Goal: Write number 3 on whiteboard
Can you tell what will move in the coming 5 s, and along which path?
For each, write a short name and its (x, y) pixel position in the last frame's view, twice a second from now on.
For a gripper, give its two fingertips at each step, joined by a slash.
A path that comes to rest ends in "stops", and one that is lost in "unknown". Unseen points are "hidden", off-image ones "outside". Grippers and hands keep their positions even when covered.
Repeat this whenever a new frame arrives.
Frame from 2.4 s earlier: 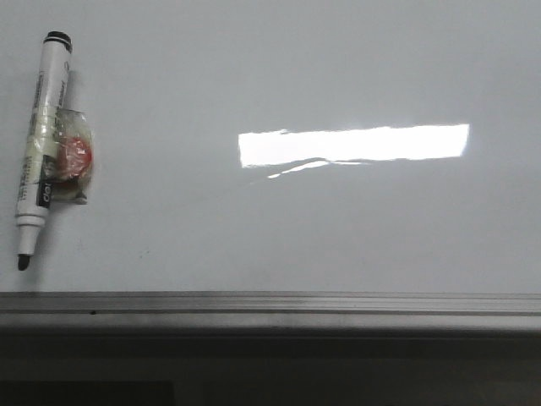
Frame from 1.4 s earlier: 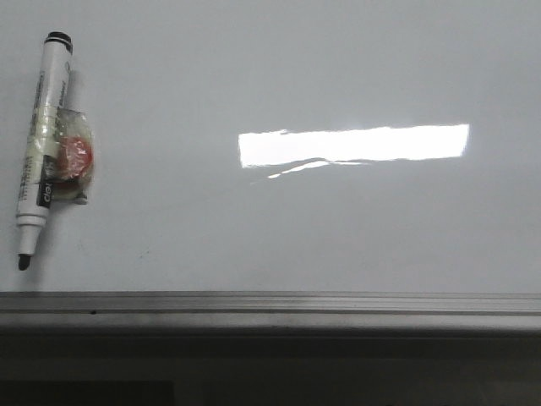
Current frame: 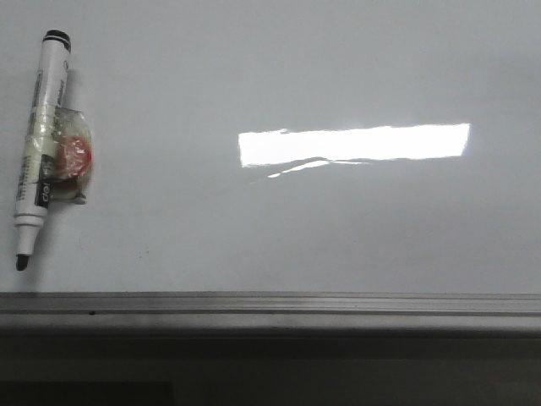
white marker with taped red magnet: (46, 148) (46, 148) (46, 148) (72, 134) (104, 117) (140, 110) (141, 129) (164, 107) (202, 38) (244, 19) (239, 70)
left gripper: outside outside (57, 201)/(44, 186) (71, 204)/(57, 181) (89, 208)/(73, 175) (114, 217)/(98, 173) (109, 227)/(92, 174) (98, 236)/(77, 151) (84, 217)/(58, 120) (79, 206)/(51, 110) (80, 202)/(51, 108)
right gripper: outside outside outside outside outside (239, 96)/(325, 91) (113, 80)/(216, 79) (160, 56)/(220, 58) outside outside (250, 20)/(284, 21)

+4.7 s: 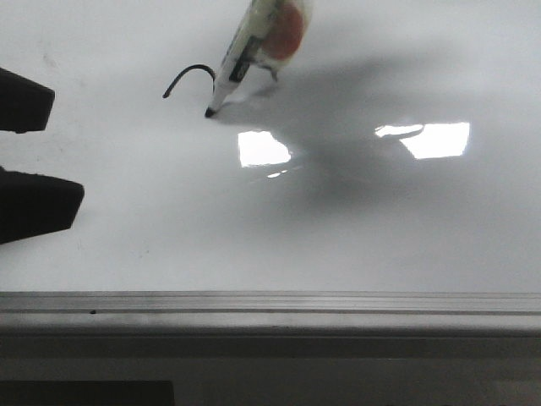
white marker with taped red magnet: (260, 25) (219, 111) (146, 137) (87, 113) (46, 90) (43, 103) (50, 120) stops
left gripper: (79, 206)/(51, 110) (81, 196)/(52, 103) (114, 207)/(83, 141) (119, 201)/(91, 168) (91, 172)/(71, 165) (89, 173)/(62, 181) (101, 153)/(41, 188) (35, 49)/(0, 127) outside outside outside
right gripper: outside (222, 60)/(260, 60) (141, 77)/(190, 78) outside outside outside outside outside outside outside outside

